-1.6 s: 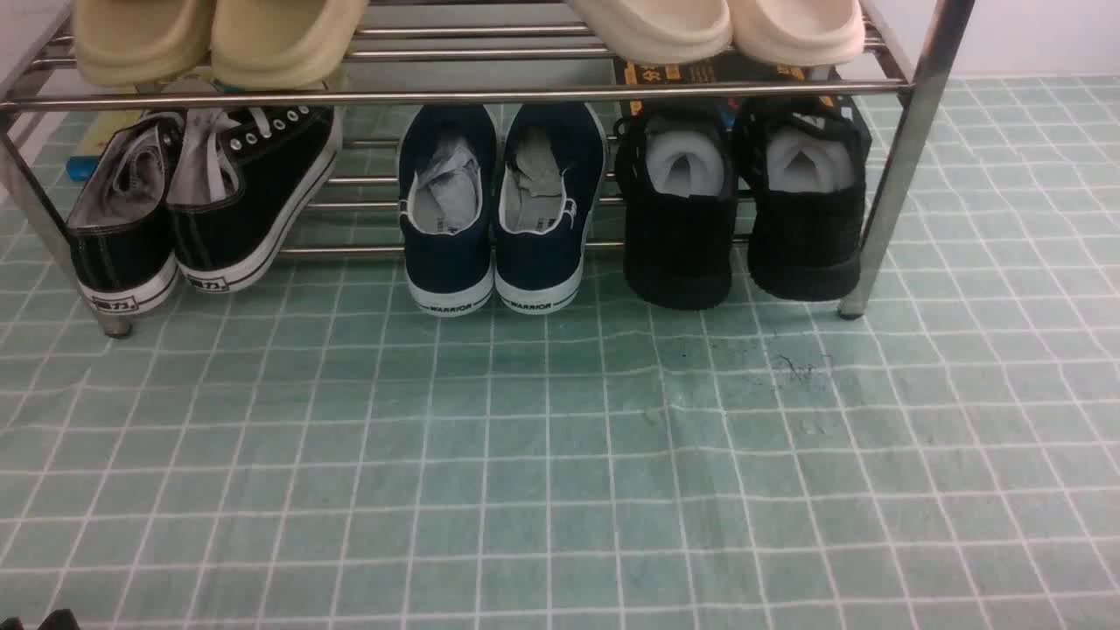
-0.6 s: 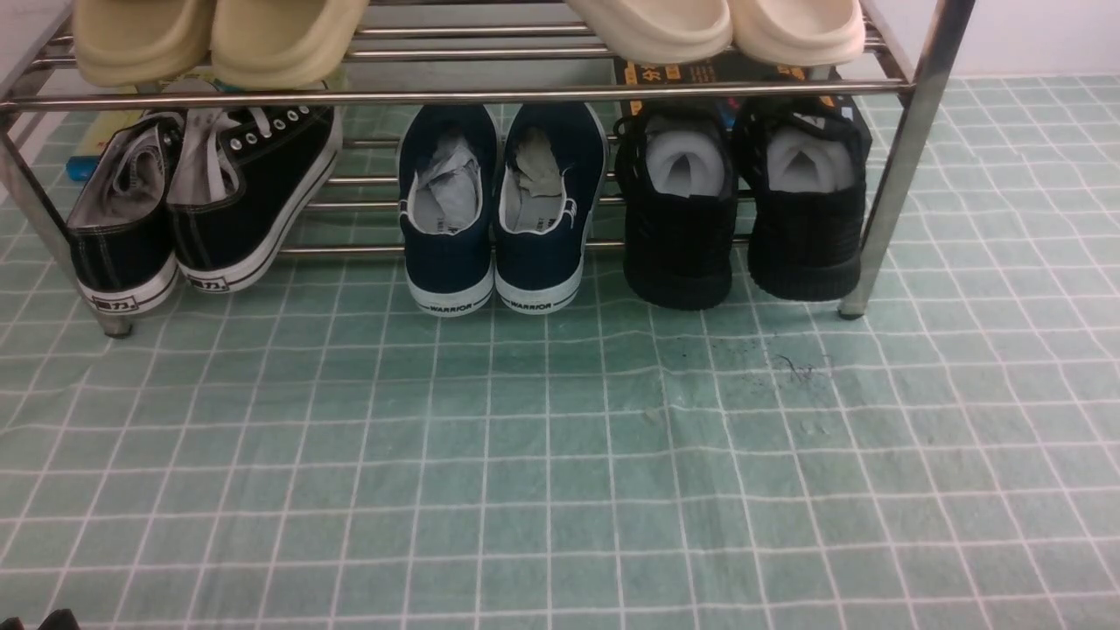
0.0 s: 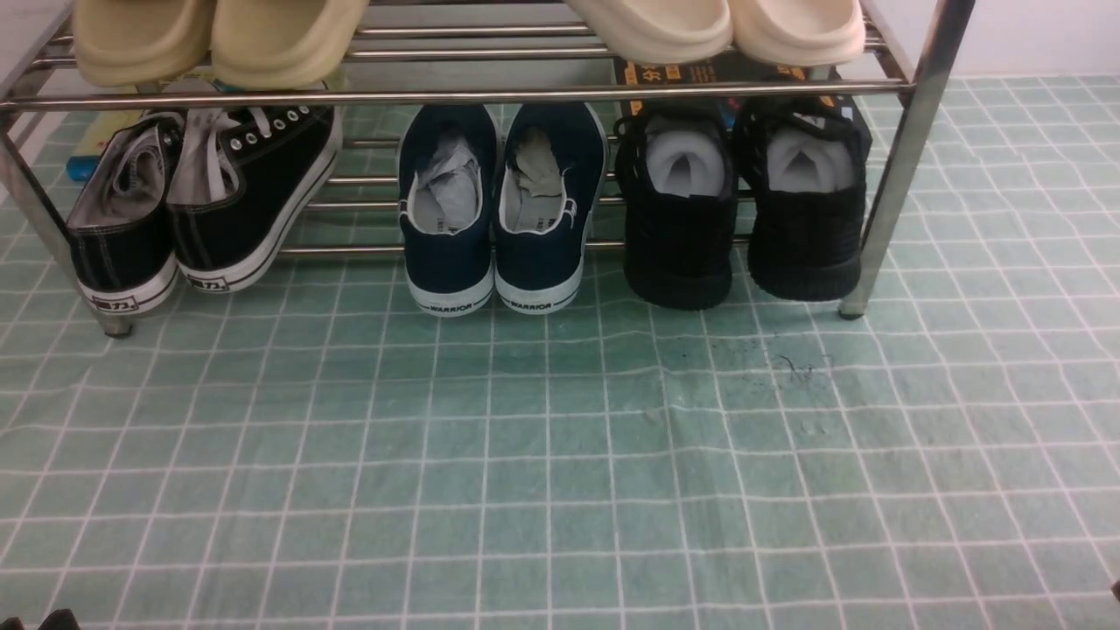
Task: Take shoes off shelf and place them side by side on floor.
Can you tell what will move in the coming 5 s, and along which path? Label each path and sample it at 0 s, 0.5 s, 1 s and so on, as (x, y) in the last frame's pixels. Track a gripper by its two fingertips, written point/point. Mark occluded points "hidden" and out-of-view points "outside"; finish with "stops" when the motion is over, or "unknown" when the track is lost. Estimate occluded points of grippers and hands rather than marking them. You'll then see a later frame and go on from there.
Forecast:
black knit sneaker: (677, 203) (677, 203) (677, 203) (677, 203) (677, 203) (679, 204) (688, 209) (702, 229) (717, 302) (690, 454) (642, 452)
robot's right gripper: outside outside (952, 474)/(962, 473) (725, 381)/(741, 376) (594, 227)/(648, 206) (572, 196)/(623, 170) (599, 222)/(618, 214) (615, 165)/(618, 165) (624, 258)/(627, 257) (584, 433)/(587, 432) (535, 459)/(541, 456)

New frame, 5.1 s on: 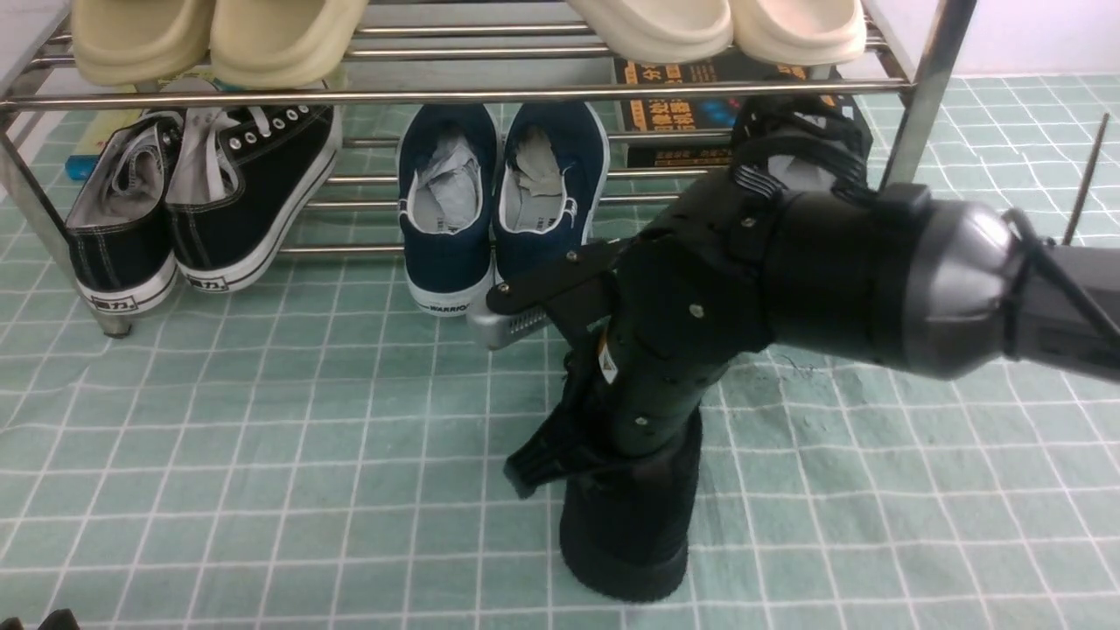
black knit sneaker: (803, 198) (803, 198) (803, 198) (804, 201) (816, 221) (846, 330) (838, 370) (809, 383) (790, 425) (787, 433) (784, 440)
robot's right gripper: (519, 475)/(534, 468) (531, 372)/(592, 348) (726, 196)/(740, 192) (689, 199)/(744, 183) (720, 242)/(723, 241) (731, 275)/(734, 274) (770, 400)/(773, 399) (714, 427)/(718, 426) (697, 472)/(703, 471) (674, 485)/(725, 479) (729, 301)/(745, 298)

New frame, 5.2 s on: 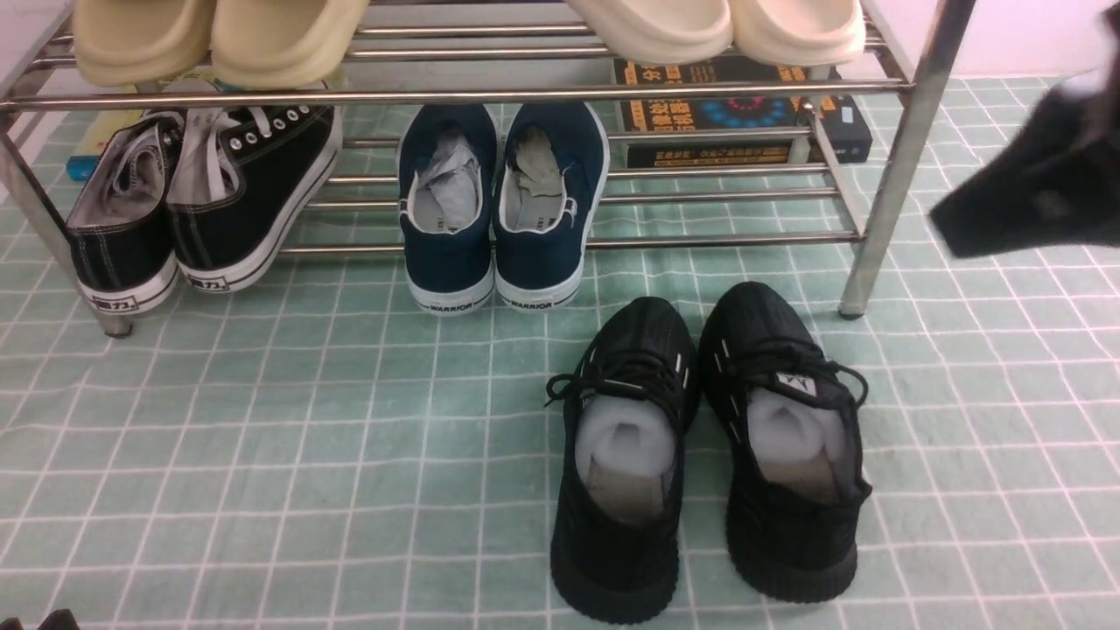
robot's right gripper: (869, 195)/(870, 194) outside outside outside outside outside outside stops

